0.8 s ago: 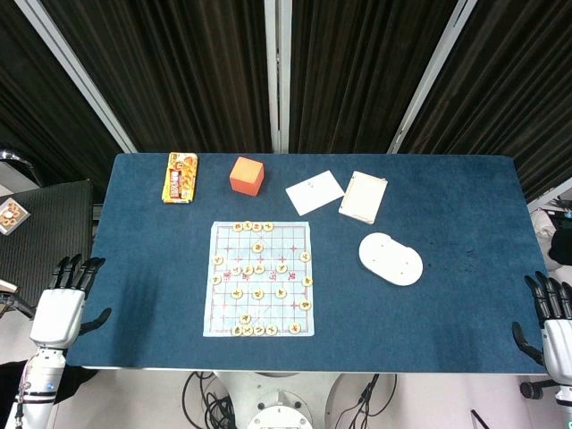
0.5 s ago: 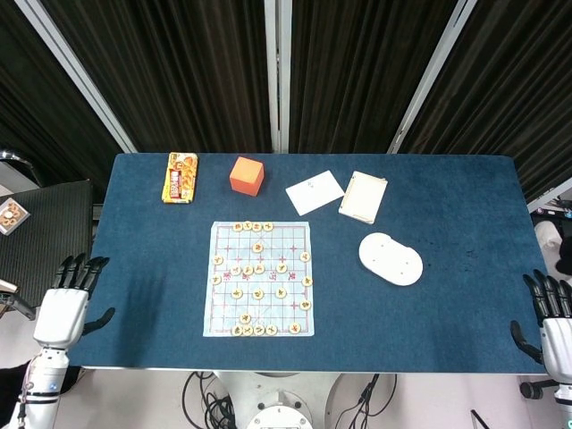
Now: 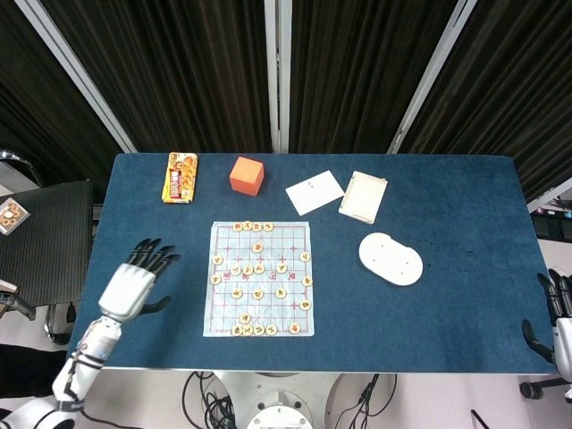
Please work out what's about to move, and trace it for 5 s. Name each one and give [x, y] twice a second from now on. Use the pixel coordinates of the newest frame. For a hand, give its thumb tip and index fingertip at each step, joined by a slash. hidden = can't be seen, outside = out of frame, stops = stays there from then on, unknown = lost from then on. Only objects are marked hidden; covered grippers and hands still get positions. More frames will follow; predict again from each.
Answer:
round wooden Chinese chess piece: [257, 294] [257, 294] [257, 294] [257, 295] [256, 296] [255, 290] [254, 269] [255, 256] [254, 248] stops
left robot hand: [169, 298]/[179, 256] [216, 303]/[229, 270] [254, 304]/[270, 280] [253, 303]/[263, 286] [253, 303]/[259, 290] [252, 295]/[257, 283] [250, 275]/[256, 262] [252, 262]/[257, 249] [251, 254]/[255, 242] stops
right robot hand: [526, 321]/[540, 274] [536, 324]/[549, 286] [543, 326]/[556, 295] [543, 326]/[556, 295] [541, 325]/[556, 295] [541, 325]/[556, 295] [538, 324]/[556, 295] [533, 324]/[549, 280] [531, 322]/[546, 275] stops

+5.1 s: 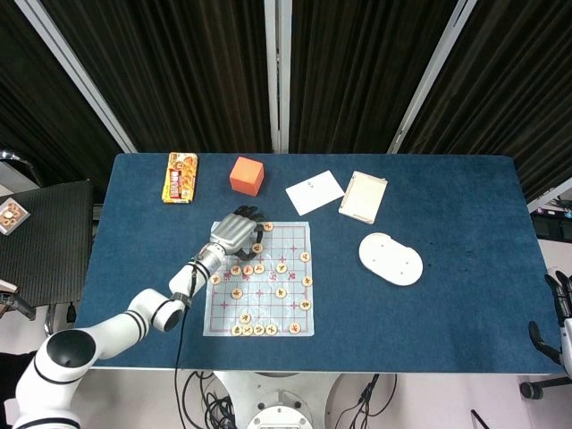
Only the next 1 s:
left robot hand: [255, 254]/[258, 241] [255, 252]/[261, 237] [218, 261]/[226, 226]

